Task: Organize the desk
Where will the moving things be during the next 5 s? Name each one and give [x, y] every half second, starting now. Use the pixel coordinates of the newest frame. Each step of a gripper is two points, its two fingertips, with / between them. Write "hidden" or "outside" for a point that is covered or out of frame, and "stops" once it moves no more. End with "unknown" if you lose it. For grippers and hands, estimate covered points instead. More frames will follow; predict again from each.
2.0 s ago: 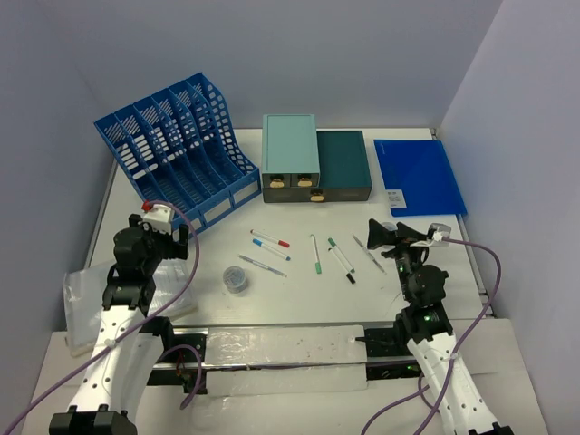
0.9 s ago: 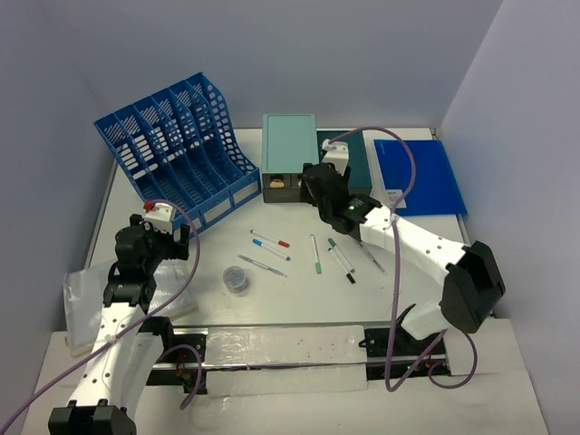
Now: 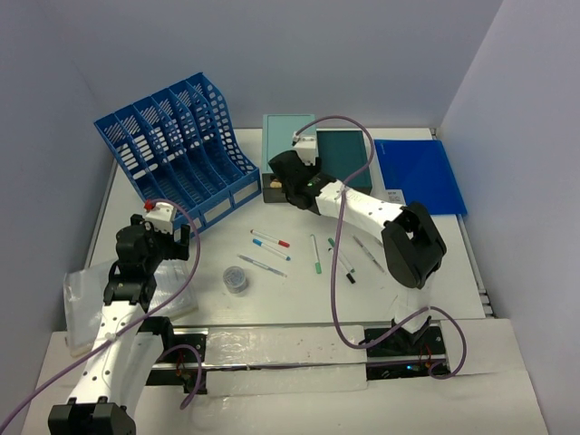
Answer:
small clear drawer with gold handle: hidden hidden hidden [304, 160] hidden hidden hidden [306, 175] [310, 210] [312, 216] [312, 216]
robot's right gripper: [294, 180]/[312, 181] [299, 179]/[312, 180] [301, 178]/[311, 179] [306, 210]/[316, 209] [297, 183]/[319, 184] [296, 178]/[314, 180] [299, 179]/[312, 180] [302, 208]/[315, 209] [308, 237]/[322, 236] [306, 242]/[333, 240] [330, 267]/[339, 266]

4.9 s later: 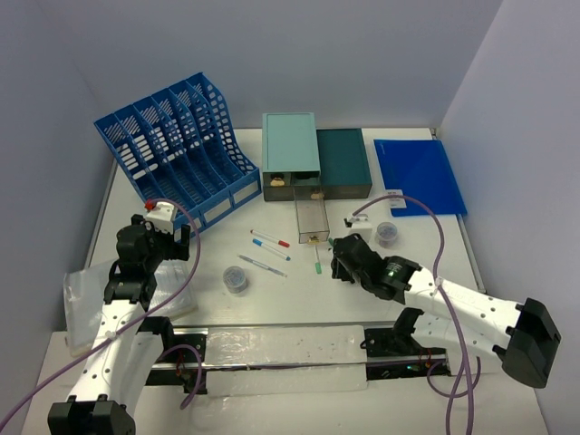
white marker with light green cap: [315, 254] [315, 254] hidden hidden [307, 295] [301, 300] [297, 246] [305, 199] [310, 211] [313, 217] [313, 217]
robot's left gripper: [159, 230]/[189, 236] [159, 230]/[189, 236] [159, 230]/[189, 236] [159, 230]/[189, 236] [159, 230]/[189, 236] [159, 230]/[189, 236] [159, 230]/[189, 236] [166, 203]/[195, 219] [176, 215]/[201, 232] [171, 219]/[198, 236] [170, 223]/[197, 239]
robot's right gripper: [332, 264]/[342, 264] [316, 273]/[330, 272] [311, 266]/[320, 265] [306, 294]/[306, 294] [305, 302]/[318, 299] [299, 290]/[299, 290] [276, 271]/[276, 271] [304, 192]/[304, 192] [300, 200]/[318, 197] [328, 233]/[348, 232] [334, 264]/[349, 265]

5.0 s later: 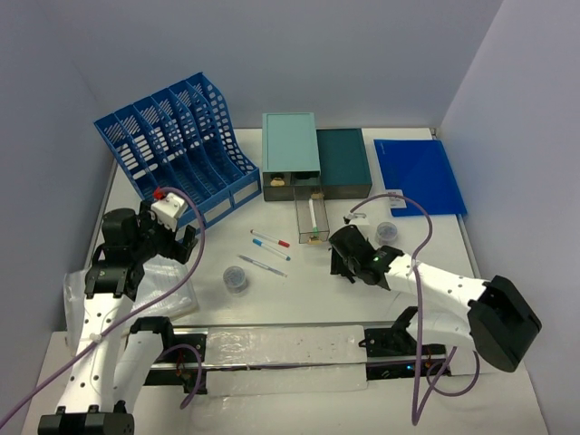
white marker with black cap: [342, 266] [340, 266] [335, 268] [341, 261] [324, 207] [305, 201] [304, 216] stops
white marker with dark green cap: hidden hidden hidden [343, 254] [343, 254] [343, 254] [343, 254] [344, 254] [347, 252] [346, 243] [317, 202]
robot's left gripper: [170, 223]/[197, 239] [169, 224]/[196, 240] [169, 226]/[196, 241] [168, 226]/[196, 241] [169, 221]/[196, 235] [169, 224]/[196, 239] [168, 230]/[195, 246] [168, 231]/[195, 248] [167, 232]/[194, 249] [171, 230]/[197, 248] [208, 220]/[226, 240]
robot's right gripper: [334, 265]/[349, 265] [334, 264]/[347, 264] [334, 269]/[337, 269] [336, 267]/[339, 268] [335, 202]/[338, 202] [303, 202]/[308, 201] [317, 212]/[340, 211] [342, 242]/[363, 244] [340, 247]/[344, 247] [347, 236]/[347, 236] [318, 179]/[318, 179]

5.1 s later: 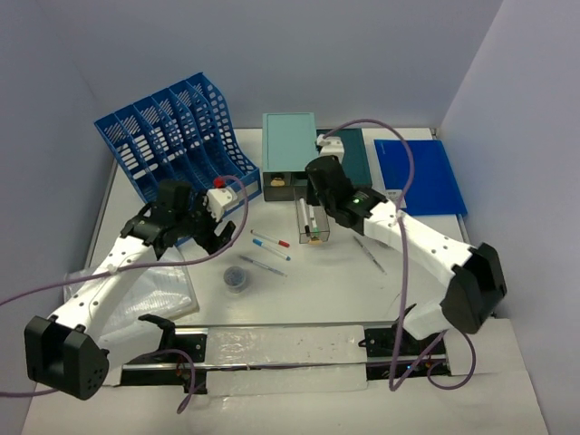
white marker with dark green cap: [312, 194] [304, 208] [304, 214] stops
white marker with blue cap: [271, 249] [271, 249] [271, 249] [271, 249] [272, 248] [273, 248] [268, 247] [258, 239] [249, 221] [261, 197] [269, 194]
robot's left gripper: [216, 221]/[232, 243] [242, 227]/[248, 250] [258, 236]/[256, 253] [267, 236]/[265, 248] [268, 238]/[266, 250] [268, 245]/[268, 247] [261, 250]/[260, 252] [251, 237]/[251, 240] [239, 222]/[240, 224] [256, 199]/[257, 200] [262, 199]/[263, 201]
robot's right gripper: [312, 188]/[312, 188] [299, 198]/[319, 195] [310, 200]/[330, 198] [316, 206]/[336, 204] [321, 211]/[341, 209] [324, 212]/[345, 210] [327, 212]/[347, 210] [327, 210]/[348, 209] [320, 212]/[342, 211] [295, 200]/[321, 197] [264, 192]/[286, 189]

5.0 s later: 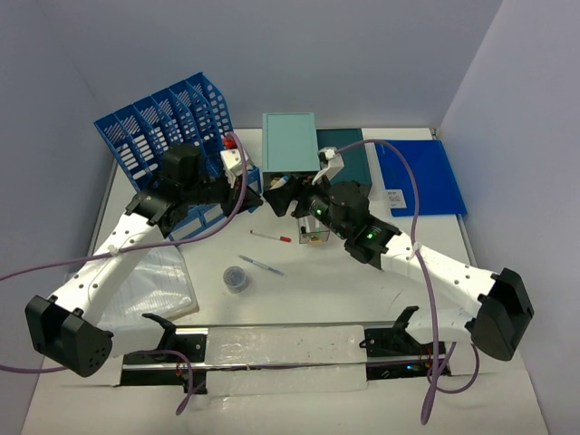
white marker with blue cap: [269, 194] [268, 198] [298, 169] [313, 204] [313, 217] stops
white marker with red cap: [271, 237] [271, 237] [271, 237] [271, 237] [271, 237] [271, 237] [271, 237] [269, 236] [253, 228] [255, 206] [256, 202]
robot's left gripper: [262, 199]/[263, 201] [262, 204]/[263, 207] [244, 191]/[260, 214] [241, 194]/[256, 216] [250, 214]/[260, 232] [261, 220]/[266, 239] [267, 230]/[268, 237] [265, 238]/[265, 238] [249, 230]/[249, 230] [252, 209]/[252, 209] [253, 207]/[253, 207]
robot's right gripper: [264, 192]/[285, 189] [263, 182]/[266, 182] [295, 157]/[298, 157] [307, 189]/[316, 188] [303, 194]/[328, 191] [313, 202]/[337, 199] [316, 203]/[341, 201] [317, 203]/[342, 201] [315, 200]/[340, 198] [276, 195]/[302, 191] [250, 189]/[270, 187]

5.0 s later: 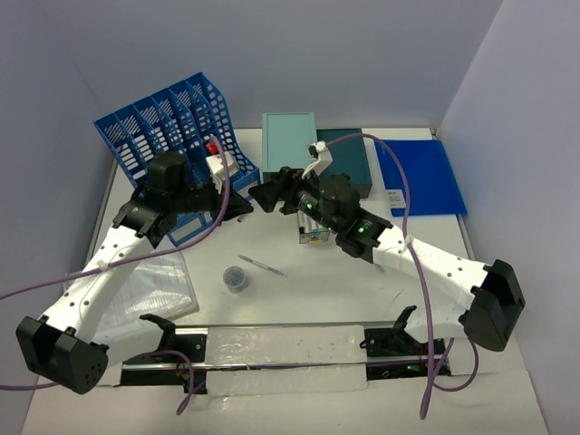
small clear drawer with gold handle: [312, 216] [312, 216] [312, 216] [312, 216] [312, 216] [312, 216] [312, 216] [312, 216] [307, 201] [305, 181] [304, 163]
white marker with light green cap: [319, 217] hidden [319, 217] [319, 217] [319, 217] [319, 217] [319, 217] [319, 217] [315, 205] [314, 188] hidden
white marker with black cap: [302, 217] [302, 217] [302, 217] [302, 217] [302, 217] [302, 217] [302, 217] [302, 217] [297, 204] [295, 188] hidden
white marker with dark green cap: [304, 214] [304, 214] [304, 214] [304, 214] [304, 214] [304, 214] [304, 214] [304, 214] [301, 202] [299, 187] hidden
white marker with blue cap: [313, 217] [313, 217] [313, 217] [313, 217] [314, 217] [314, 217] [314, 217] [314, 217] [311, 205] [309, 188] hidden
white marker with red cap: [256, 202] [276, 221] [304, 191] [310, 193] [309, 209] [310, 213] [310, 213] [310, 213] [306, 201] [304, 185] hidden
robot's left gripper: [253, 207]/[253, 207] [249, 200]/[254, 210] [228, 204]/[242, 221] [216, 210]/[231, 226] [214, 210]/[230, 226] [196, 225]/[215, 243] [185, 240]/[206, 256] stops
robot's right gripper: [250, 189]/[270, 187] [251, 194]/[253, 194] [295, 159]/[298, 159] [304, 170]/[306, 170] [303, 181]/[323, 181] [316, 212]/[334, 212] [310, 250]/[324, 249] [306, 243]/[321, 243] [303, 227]/[318, 228] [299, 203]/[313, 204] [297, 188]/[311, 190]

